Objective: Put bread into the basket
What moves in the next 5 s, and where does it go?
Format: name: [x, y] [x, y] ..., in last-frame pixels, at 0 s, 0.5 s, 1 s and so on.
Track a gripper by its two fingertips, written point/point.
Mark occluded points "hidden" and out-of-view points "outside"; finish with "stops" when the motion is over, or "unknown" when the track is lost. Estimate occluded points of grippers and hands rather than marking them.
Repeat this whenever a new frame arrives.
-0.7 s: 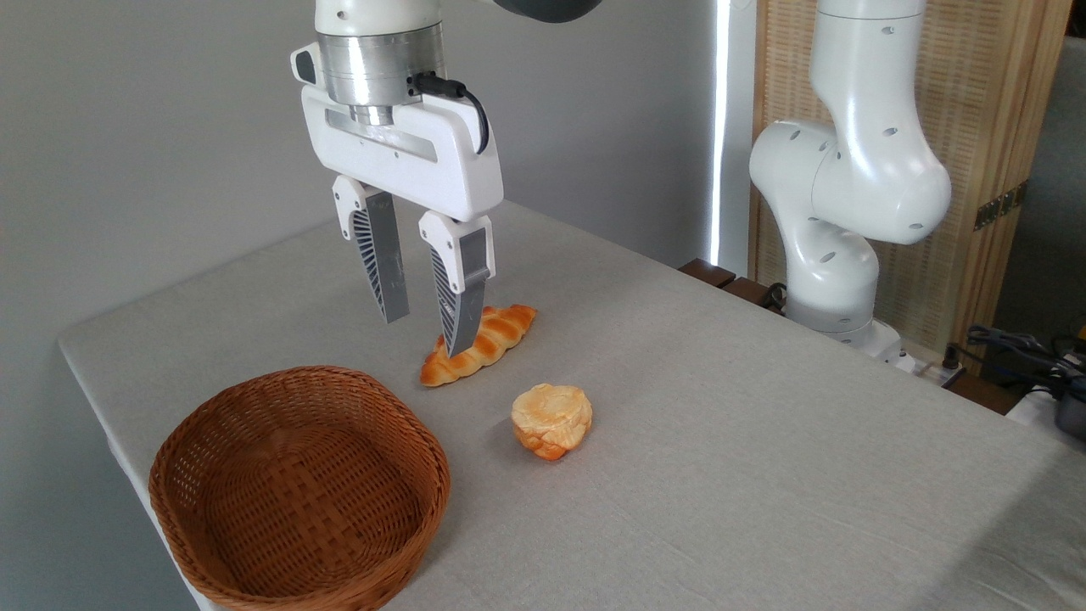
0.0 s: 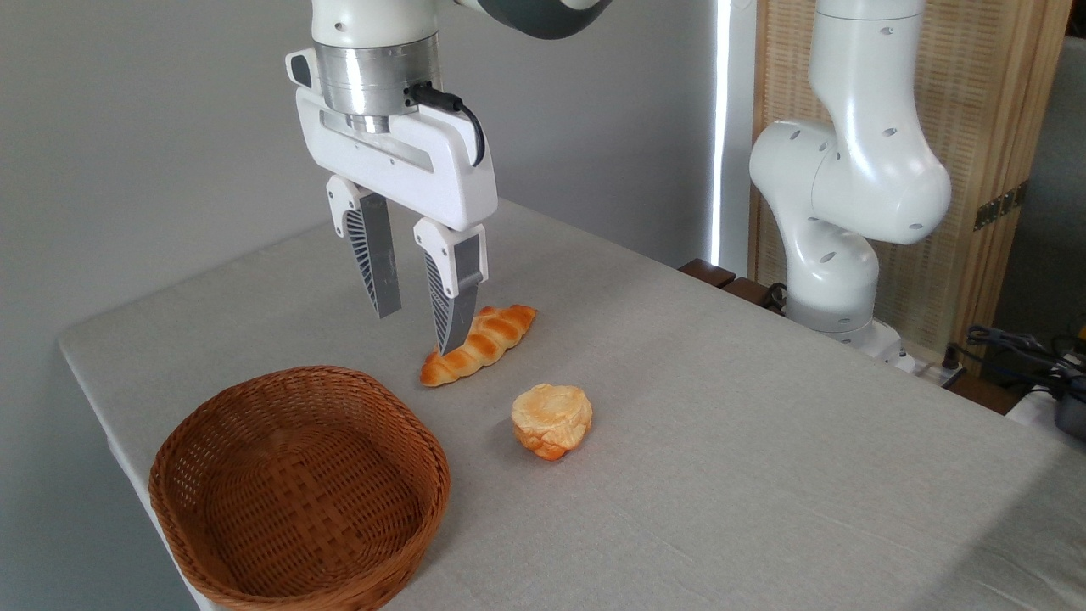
round bread bun: [551, 421] [551, 421] [551, 421] [551, 421] [551, 421] [551, 421] [523, 409] [494, 397] [438, 400] [340, 425] [304, 465]
robot gripper: [389, 314]/[451, 351] [397, 316]/[458, 352] [430, 331]/[487, 369] [487, 366]/[539, 407] [515, 390]/[563, 431] [524, 392]/[572, 434] [502, 380]/[541, 418] [480, 369]/[510, 402] [427, 373]/[454, 403] [329, 401]/[360, 430] [279, 407]/[320, 447]

